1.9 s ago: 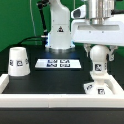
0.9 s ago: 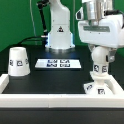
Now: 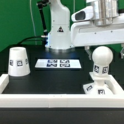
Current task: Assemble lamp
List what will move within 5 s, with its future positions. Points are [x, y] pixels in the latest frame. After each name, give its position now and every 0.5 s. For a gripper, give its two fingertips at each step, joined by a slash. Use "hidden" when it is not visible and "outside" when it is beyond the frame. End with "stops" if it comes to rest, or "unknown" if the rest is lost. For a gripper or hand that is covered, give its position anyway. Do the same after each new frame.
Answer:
gripper: [95, 59]/[118, 58] [92, 60]/[114, 58] [93, 61]/[110, 57] [98, 61]/[104, 57] [106, 64]/[104, 59] [105, 64]/[102, 60] [102, 64]/[101, 60] [98, 63]/[107, 61] [95, 63]/[110, 61] [91, 61]/[110, 62] [90, 60]/[110, 63]

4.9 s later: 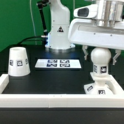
gripper: [90, 60]/[110, 63] [91, 59]/[107, 64] [95, 59]/[103, 64] [96, 59]/[107, 65] [97, 60]/[119, 62] [93, 61]/[117, 60] [92, 62]/[114, 60] [95, 63]/[110, 59] [99, 64]/[105, 59] [99, 64]/[104, 59] [96, 63]/[108, 60]

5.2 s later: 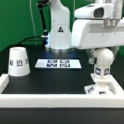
white lamp bulb: [103, 63] [102, 63] [101, 63] [100, 63] [100, 63] [98, 63] stops
white lamp base: [100, 89] [100, 88] [99, 88] [97, 88] [96, 87] stops
gripper: [95, 63]/[109, 61] [92, 62]/[111, 61] [92, 61]/[112, 62] [92, 60]/[110, 64] [92, 60]/[112, 64] [94, 58]/[115, 62] [90, 57]/[110, 60] [88, 57]/[108, 60] [60, 53]/[78, 53] [44, 52]/[63, 53] [39, 50]/[58, 51]

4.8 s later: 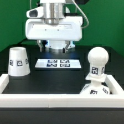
white lamp shade: [19, 62] [19, 62] [19, 62] [19, 62] [19, 62] [19, 62] [23, 62] [22, 61] [34, 56] [51, 45] [61, 41]
gripper: [44, 52]/[63, 53] [29, 47]/[48, 47] [15, 45]/[34, 45] [18, 48]/[35, 49] [18, 50]/[36, 50] [20, 53]/[38, 53] [27, 53]/[33, 53] [29, 53]/[30, 53] [42, 47]/[43, 47] [59, 35]/[60, 35] [62, 35]/[63, 35]

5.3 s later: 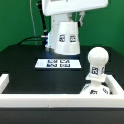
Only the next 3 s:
white lamp shade: [68, 39] [76, 36] [83, 31] [95, 32] [98, 45] [97, 55] [97, 63]
gripper: [76, 27]/[77, 27] [85, 24]/[87, 24] [93, 16]/[95, 16] [106, 17]/[108, 17] [109, 32]/[111, 32] [108, 44]/[110, 44] [102, 46]/[110, 45]

